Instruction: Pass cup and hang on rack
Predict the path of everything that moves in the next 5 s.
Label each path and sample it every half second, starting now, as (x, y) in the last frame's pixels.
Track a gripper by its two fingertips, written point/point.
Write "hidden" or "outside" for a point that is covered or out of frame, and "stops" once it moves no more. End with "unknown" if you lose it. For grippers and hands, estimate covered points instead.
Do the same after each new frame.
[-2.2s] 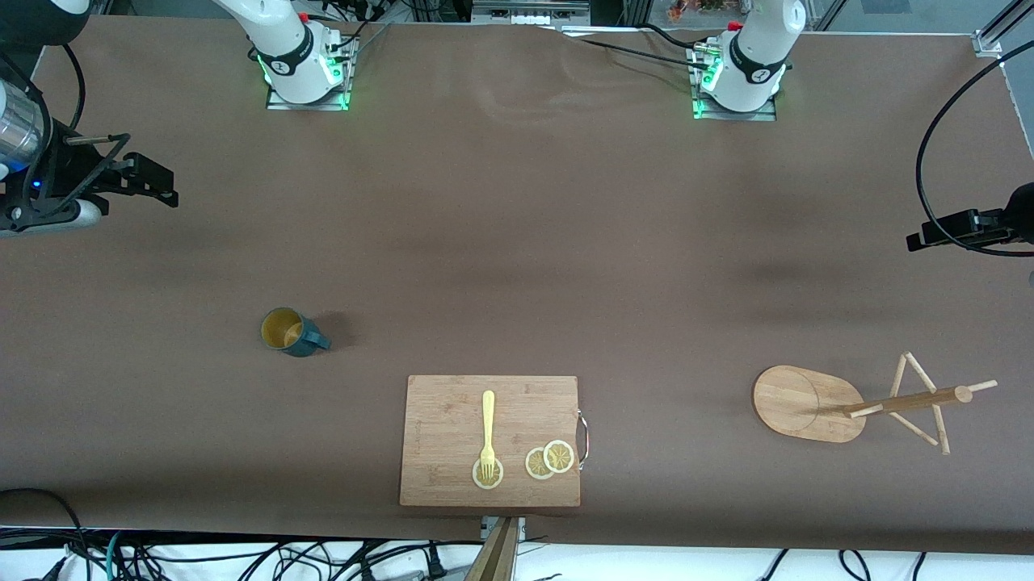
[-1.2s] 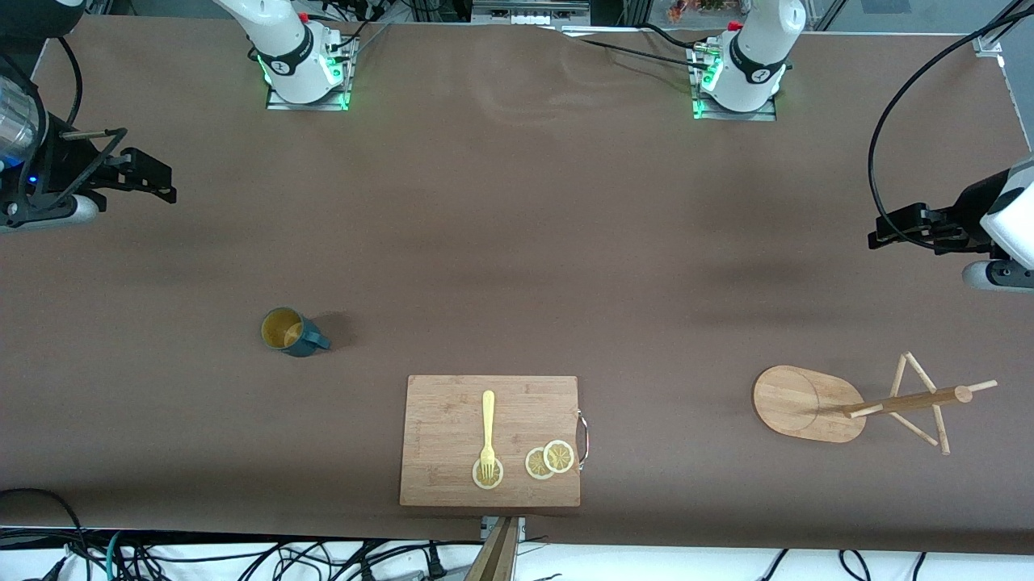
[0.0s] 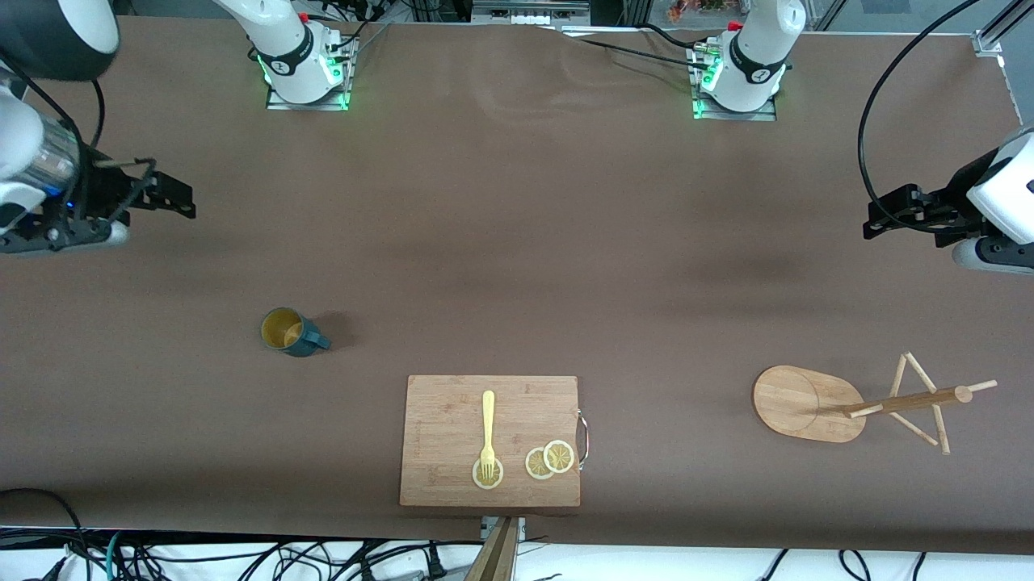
teal mug with yellow interior: (294, 332) (294, 332) (294, 332) (294, 332) (294, 332) (297, 333) (315, 331) (371, 316) (474, 283) (556, 256) (578, 245)
robot's left gripper: (867, 232)/(933, 239) (863, 222)/(927, 228) (858, 222)/(922, 229) (858, 223)/(921, 230) (855, 226)/(918, 233) (855, 228)/(917, 234) (855, 228)/(918, 234) (853, 230)/(915, 236) (853, 232)/(915, 238) (843, 230)/(903, 242) (830, 217)/(875, 254)
robot's right gripper: (130, 220)/(190, 213) (190, 276)/(235, 271) (212, 309)/(252, 305) (238, 330)/(270, 326) (248, 334)/(275, 332) (259, 333)/(270, 332) (282, 334)/(284, 334) (342, 322)/(344, 321) (442, 290)/(444, 290) (542, 251)/(545, 250) (577, 235)/(580, 234)

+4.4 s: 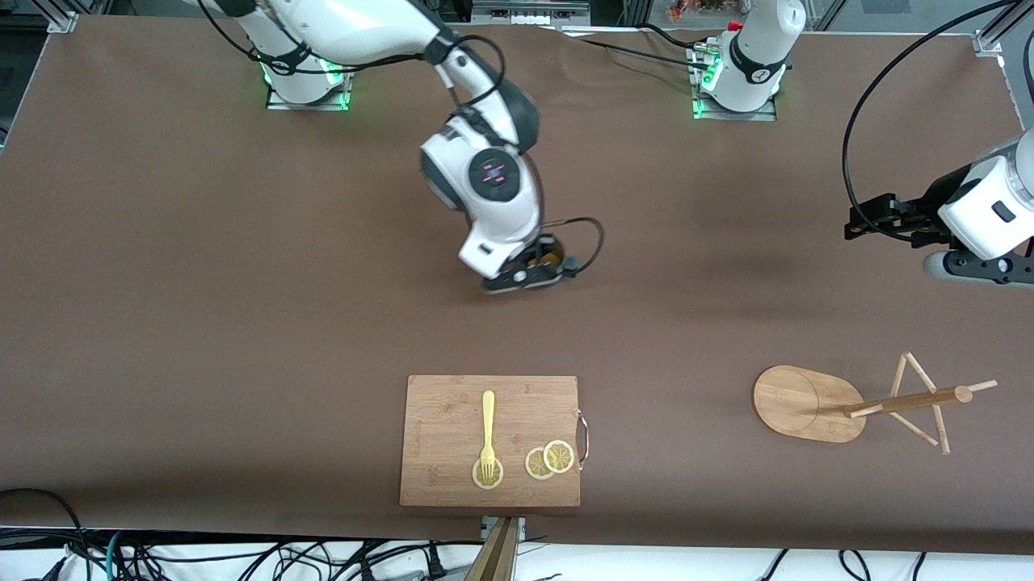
teal mug with yellow interior: (551, 258) (573, 248) (595, 237) stops
robot's left gripper: (848, 232)/(908, 240) (833, 221)/(884, 252) (801, 211)/(823, 259) (739, 223)/(744, 271) (686, 223)/(684, 267) (654, 223)/(649, 264) (640, 223)/(637, 261) (630, 219)/(628, 258) (621, 213)/(619, 252) (613, 216)/(611, 247) (609, 230)/(609, 239)
robot's right gripper: (525, 261)/(527, 261) (574, 236)/(576, 235) (577, 239)/(585, 236) (572, 242)/(590, 236) (536, 249)/(570, 241) (410, 267)/(467, 266) (310, 255)/(367, 253) (192, 199)/(251, 203) (120, 181)/(179, 183) (124, 185)/(184, 183) (122, 194)/(182, 192)

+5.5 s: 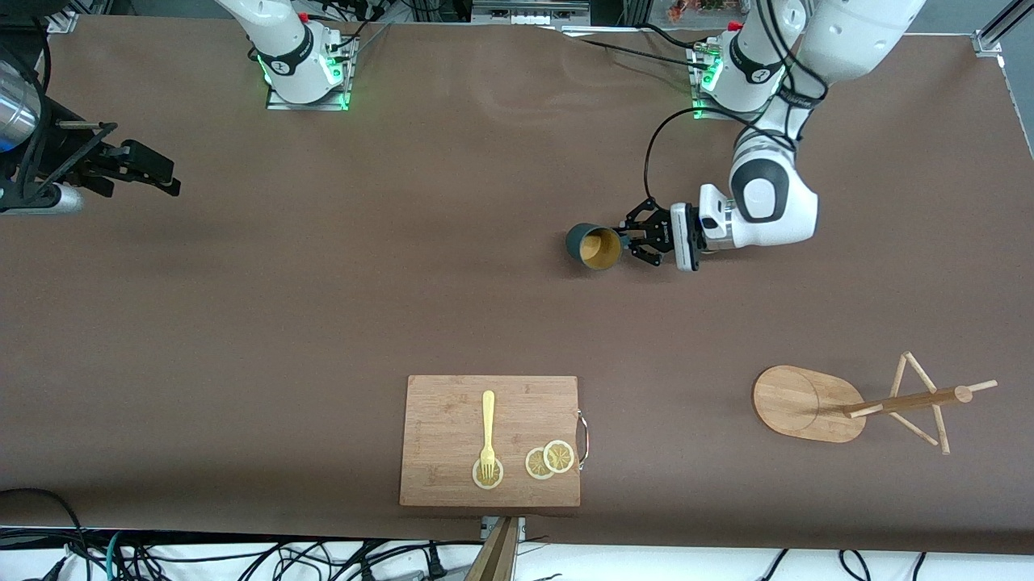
teal mug with yellow interior: (595, 245) (670, 259) (766, 278) (838, 301) (892, 322) (904, 335) (901, 350) (903, 360) (894, 361) stops
robot's left gripper: (608, 232)/(609, 241) (668, 220)/(670, 228) (776, 234)/(773, 238) (835, 256)/(826, 259) (892, 274)/(879, 276) (903, 296)/(890, 298) (904, 312)/(890, 313) (890, 318)/(875, 320) (912, 305)/(864, 316) (924, 267)/(886, 283) (929, 209)/(913, 226)

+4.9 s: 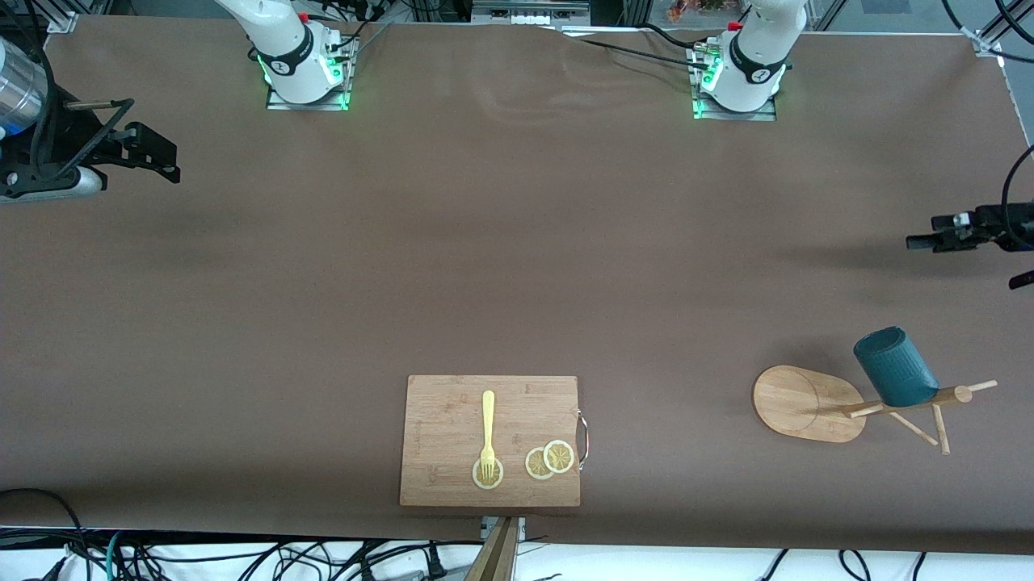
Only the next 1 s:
robot's left gripper: (931, 225)/(907, 242) (907, 187)/(933, 207) (859, 198)/(918, 219)

